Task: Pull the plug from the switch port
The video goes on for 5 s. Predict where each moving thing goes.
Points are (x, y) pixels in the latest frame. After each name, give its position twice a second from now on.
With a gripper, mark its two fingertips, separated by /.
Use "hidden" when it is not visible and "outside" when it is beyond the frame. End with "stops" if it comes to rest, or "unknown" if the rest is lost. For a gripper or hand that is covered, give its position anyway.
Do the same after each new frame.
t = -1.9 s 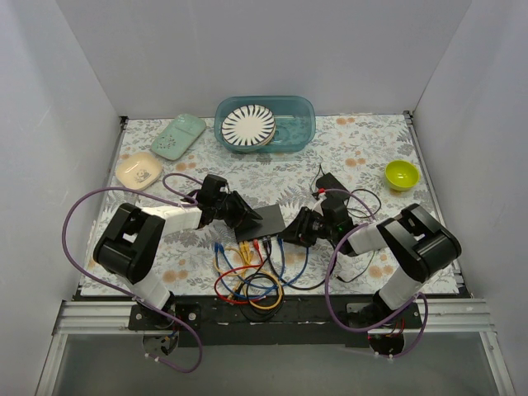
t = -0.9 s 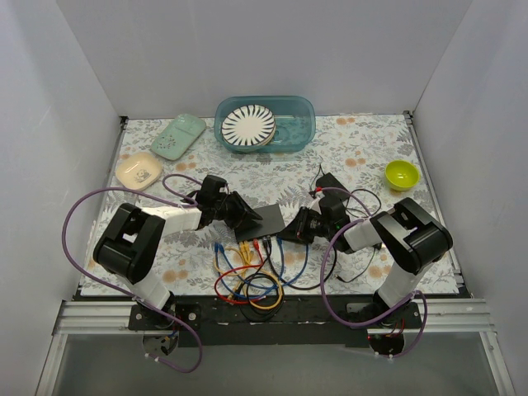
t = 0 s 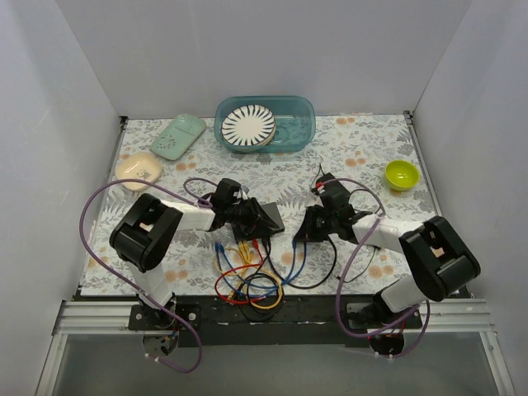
blue ethernet cable: (256, 271) (264, 268) stops
robot's left gripper: (273, 232)/(278, 226) (260, 215)/(265, 208) (253, 220)/(259, 212) (252, 223)/(257, 216) (252, 227)/(257, 219) (252, 228)/(257, 220) (252, 228)/(258, 221) (254, 230)/(259, 222) (260, 235)/(265, 227) (256, 224)/(261, 217) (250, 215)/(256, 207)
robot's right gripper: (296, 238)/(296, 238) (307, 229)/(318, 231) (275, 239)/(281, 239) (265, 234)/(272, 236) (266, 229)/(271, 233) (265, 229)/(267, 231) (264, 230)/(266, 231) (264, 231)/(265, 231) (270, 239)/(270, 239) (310, 236)/(310, 236) (269, 223)/(276, 223)

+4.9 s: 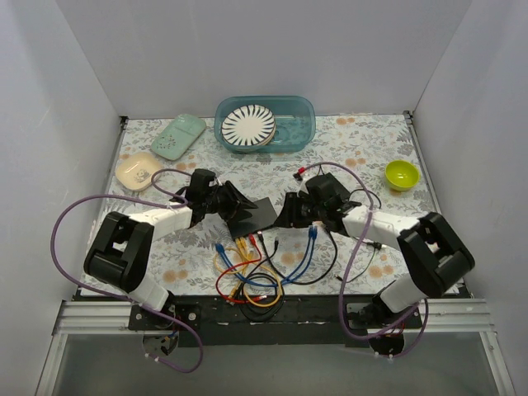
black network switch: (252, 218) (252, 218) (252, 218) (252, 218) (252, 218) (252, 218) (252, 218) (252, 218) (252, 218) (258, 216) (272, 215)
yellow ethernet cable: (232, 262) (232, 262) (232, 262) (232, 262) (232, 262) (232, 262) (232, 262) (232, 262) (232, 262) (234, 261) (235, 250)
robot's left gripper: (251, 214)/(257, 207) (244, 225)/(250, 217) (244, 226)/(250, 219) (244, 228)/(250, 220) (247, 231)/(252, 223) (257, 236)/(262, 229) (256, 223)/(262, 215) (244, 219)/(250, 212) (239, 235)/(243, 231) (241, 244)/(243, 241) (252, 229)/(255, 226)
robot's right gripper: (275, 223)/(282, 223) (259, 232)/(266, 233) (257, 232)/(262, 234) (259, 230)/(262, 232) (260, 232)/(260, 232) (262, 241)/(262, 241) (287, 244)/(288, 244) (264, 213)/(270, 213) (261, 184)/(263, 185) (261, 188)/(263, 188) (275, 199)/(278, 199)

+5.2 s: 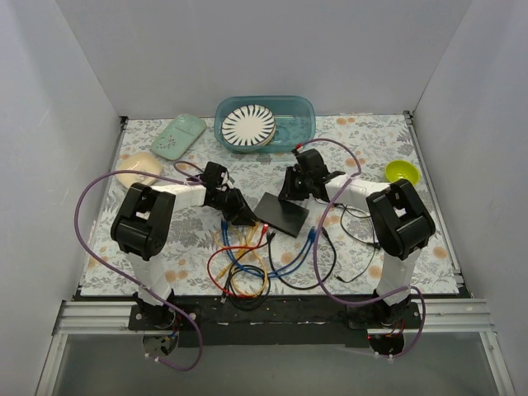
robot's left gripper: (254, 224)/(258, 220) (248, 208)/(255, 199) (248, 219)/(253, 212) (250, 225)/(254, 219) (251, 224)/(255, 219) (252, 222)/(255, 218) (253, 222)/(255, 219) (254, 221)/(257, 217) stops
robot's right gripper: (279, 197)/(282, 197) (272, 210)/(274, 210) (269, 222)/(269, 222) (268, 218)/(268, 218) (268, 210)/(268, 210) stops

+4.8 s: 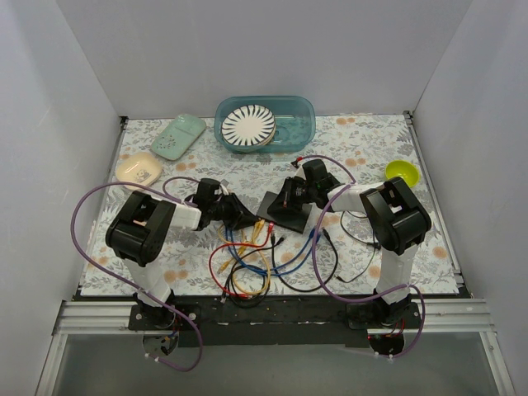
robot's left gripper: (256, 222)/(259, 219) (258, 222)/(260, 219) (259, 221)/(261, 220) (260, 222)/(261, 220) (254, 232)/(256, 230) (227, 215)/(232, 209) (259, 216)/(263, 210) (261, 223)/(266, 218) (266, 218)/(271, 214) stops
robot's right gripper: (268, 210)/(268, 210) (268, 210)/(268, 210) (272, 212)/(272, 212) (269, 225)/(269, 225) (268, 223)/(268, 223) (274, 206)/(275, 206) (283, 199)/(283, 199) stops

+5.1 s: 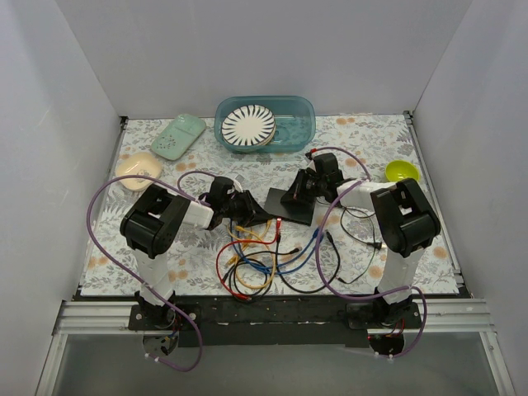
yellow ethernet cable: (244, 236) (244, 236) (243, 239) (226, 239) (222, 240) stops
robot's left gripper: (270, 220)/(272, 218) (270, 220)/(272, 218) (265, 228)/(268, 226) (243, 222)/(245, 220) (246, 195)/(251, 188) (274, 222)/(280, 217) stops
robot's right gripper: (282, 200)/(282, 200) (275, 223)/(275, 223) (273, 219)/(273, 219) (279, 212)/(279, 212) (292, 177)/(292, 177) (300, 181)/(300, 181) (301, 194)/(301, 194) (284, 203)/(284, 203) stops

